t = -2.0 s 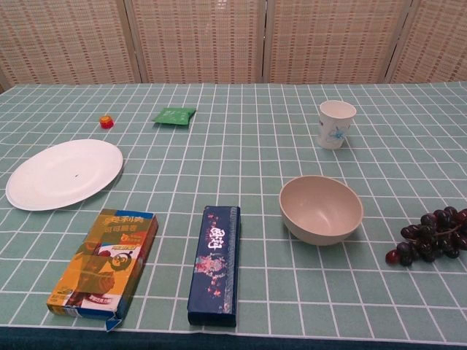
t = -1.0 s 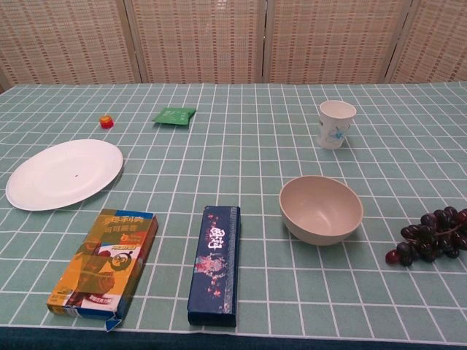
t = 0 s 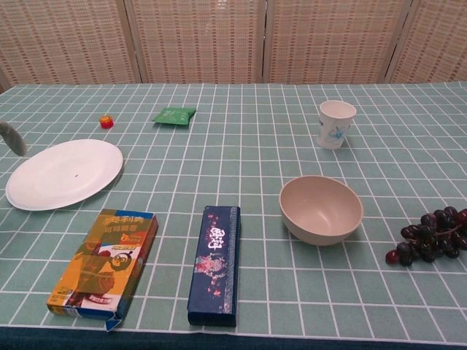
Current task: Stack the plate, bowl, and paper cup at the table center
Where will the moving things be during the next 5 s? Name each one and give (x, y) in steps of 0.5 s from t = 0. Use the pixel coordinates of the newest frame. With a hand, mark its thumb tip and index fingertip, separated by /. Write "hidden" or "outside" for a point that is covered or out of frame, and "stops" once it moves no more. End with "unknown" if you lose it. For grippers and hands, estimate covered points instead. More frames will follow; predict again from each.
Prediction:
white plate: (65, 175) (65, 175) (65, 175) (66, 173) (69, 169) (74, 157) (79, 142) (115, 110) (163, 118) (193, 132) (197, 145)
left robot hand: (0, 184)/(23, 154) (27, 206)/(46, 182) (39, 216)/(54, 194) (44, 212)/(58, 191) (48, 207)/(60, 187) (53, 187)/(61, 176) (60, 148)/(61, 141) (82, 106)/(83, 100) (134, 114)/(136, 108) (171, 128)/(172, 122) (177, 152)/(182, 147)

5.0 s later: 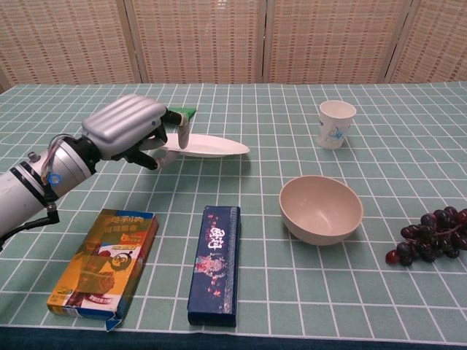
white plate: (197, 145) (193, 165) stops
beige bowl: (320, 209) (320, 209) (320, 209) (320, 209) (320, 209) (320, 209) (320, 209) (320, 209) (320, 208) (311, 193) (274, 155)
left robot hand: (177, 152)/(182, 147) (165, 191)/(200, 137) (133, 160)/(165, 90) (59, 152)/(82, 87) (0, 135)/(13, 66) outside outside outside outside outside outside
right robot hand: outside outside outside outside outside (461, 208)/(434, 169) (425, 224)/(385, 193) (371, 232)/(348, 212) (347, 235)/(344, 226) (337, 220)/(338, 213) (301, 175)/(300, 166)

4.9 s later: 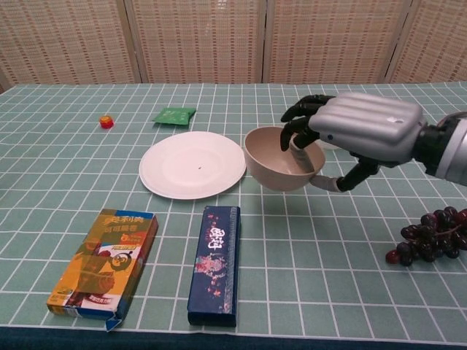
beige bowl: (284, 158) (237, 142) (207, 142) (197, 151) stops
white paper cup with blue print: (335, 125) (335, 125) (335, 125) hidden (335, 125) (335, 125) (335, 125) (335, 125) (335, 125) (335, 125) (319, 114)
right robot hand: (311, 179)/(310, 171) (259, 157)/(258, 149) (226, 155)/(224, 147) (215, 161)/(213, 154) (231, 151)/(192, 117) (310, 108)/(266, 61) (351, 112)/(314, 65) (349, 129)/(317, 84) (337, 133)/(313, 99) (331, 133)/(316, 116) (317, 120)/(300, 105)

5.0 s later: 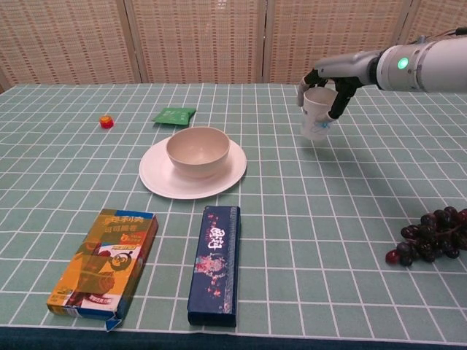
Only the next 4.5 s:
white paper cup with blue print: (319, 114) (247, 95) (207, 109) (197, 128) (193, 139) (198, 144) stops
right robot hand: (317, 120)/(300, 105) (248, 101)/(227, 85) (205, 116)/(185, 100) (196, 136)/(177, 120) (193, 147)/(174, 131) (204, 120)/(175, 89) (320, 68)/(290, 26) outside outside outside

